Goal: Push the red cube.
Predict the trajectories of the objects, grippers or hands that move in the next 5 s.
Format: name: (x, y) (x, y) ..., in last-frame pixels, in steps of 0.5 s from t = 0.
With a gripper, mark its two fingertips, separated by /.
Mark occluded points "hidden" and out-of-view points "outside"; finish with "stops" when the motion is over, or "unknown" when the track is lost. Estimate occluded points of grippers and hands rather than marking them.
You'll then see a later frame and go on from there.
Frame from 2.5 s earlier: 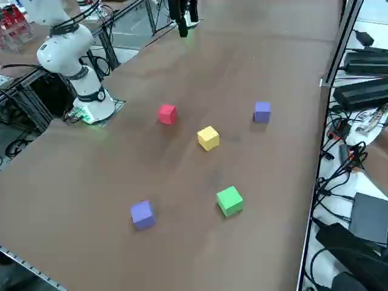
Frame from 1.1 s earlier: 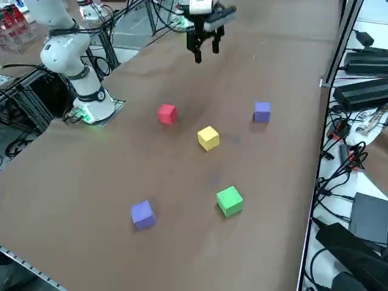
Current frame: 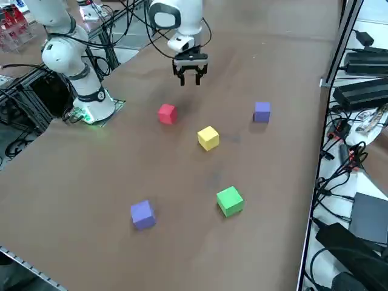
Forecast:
red cube: (167, 114) (167, 114) (167, 114) (167, 114) (167, 114) (167, 115) (166, 117) (165, 118) (163, 122) (159, 129) (151, 138)
black two-finger gripper: (182, 85)/(198, 85) (176, 94)/(190, 94) (172, 100)/(185, 101) (169, 102)/(181, 104) (168, 105)/(180, 108) (166, 108)/(178, 111) (165, 111)/(177, 114) (164, 113)/(176, 117) (162, 118)/(173, 122) (158, 125)/(170, 129) (150, 134)/(162, 138)

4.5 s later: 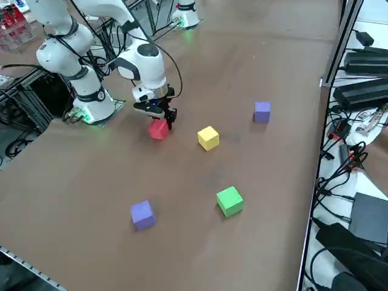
red cube: (159, 129) (151, 138) (143, 148) (135, 157) (128, 165) (123, 172) (118, 179) (112, 186) (106, 192) stops
black two-finger gripper: (158, 125)/(170, 129) (150, 134)/(162, 138) (142, 142)/(155, 147) (133, 151)/(147, 155) (126, 159)/(140, 163) (121, 166)/(135, 170) (115, 173)/(130, 178) (110, 179)/(125, 183) (104, 185)/(120, 189) (103, 177)/(122, 181) (103, 165)/(126, 167)

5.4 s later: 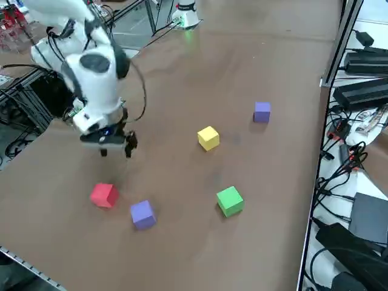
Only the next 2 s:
black two-finger gripper: (104, 156)/(129, 158) (128, 123)/(151, 118) (153, 89)/(173, 78) (169, 65)/(186, 50) (178, 49)/(191, 34)

